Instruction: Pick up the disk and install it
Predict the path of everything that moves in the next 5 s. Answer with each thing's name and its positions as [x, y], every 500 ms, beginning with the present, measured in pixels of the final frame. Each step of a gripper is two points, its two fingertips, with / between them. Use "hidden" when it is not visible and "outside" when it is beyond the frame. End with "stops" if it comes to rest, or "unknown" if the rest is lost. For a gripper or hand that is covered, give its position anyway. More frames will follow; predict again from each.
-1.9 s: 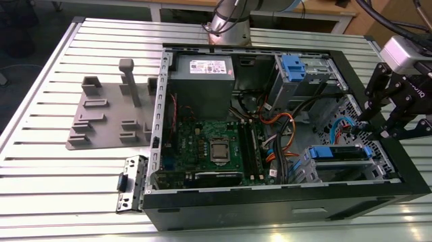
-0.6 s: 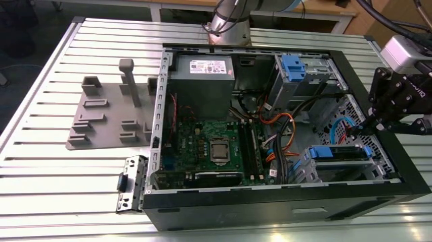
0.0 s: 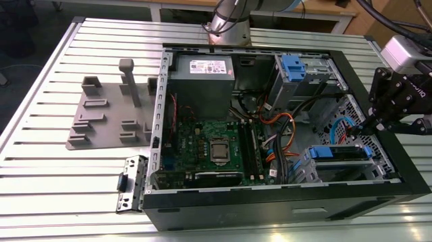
gripper: [368, 127]/[370, 130] [368, 127]/[370, 130] [368, 127]/[370, 130] [368, 127]/[370, 130] [368, 125]/[371, 129] [370, 128]/[372, 132] [370, 132]/[372, 136] [366, 134]/[368, 138] [361, 136]/[363, 140] [357, 138]/[359, 141] [356, 139]/[358, 143]

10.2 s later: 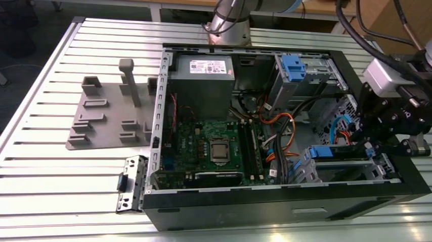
gripper: [355, 140]/[359, 147] [360, 136]/[364, 144] [362, 134]/[367, 141] [365, 137]/[365, 137] [367, 136]/[367, 136] [367, 135]/[367, 135] [367, 135]/[367, 135] [367, 135]/[368, 135] [365, 131]/[370, 139] [364, 128]/[371, 142] [365, 128]/[372, 142]

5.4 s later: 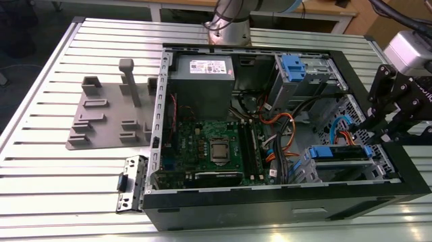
gripper: [366, 128]/[374, 141] [369, 125]/[377, 139] [373, 122]/[381, 136] [375, 120]/[383, 134] [371, 119]/[379, 133] [365, 116]/[373, 129] [362, 116]/[369, 129] [361, 118]/[367, 131] [358, 122]/[364, 135] [355, 124]/[361, 137] [354, 124]/[361, 137]

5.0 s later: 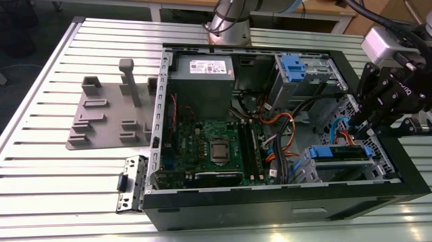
gripper: [354, 124]/[361, 137] [355, 126]/[359, 135] [357, 129]/[358, 132] [357, 129]/[358, 132] [356, 129]/[358, 132] [355, 126]/[359, 135] [353, 128]/[357, 137] [353, 128]/[357, 138] [354, 131]/[355, 134] stops

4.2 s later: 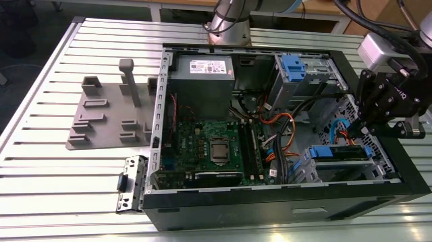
gripper: [354, 131]/[355, 134] [354, 132]/[355, 135] [354, 136]/[355, 139] [350, 136]/[352, 140] [349, 137]/[351, 140] [348, 139]/[349, 142] stops

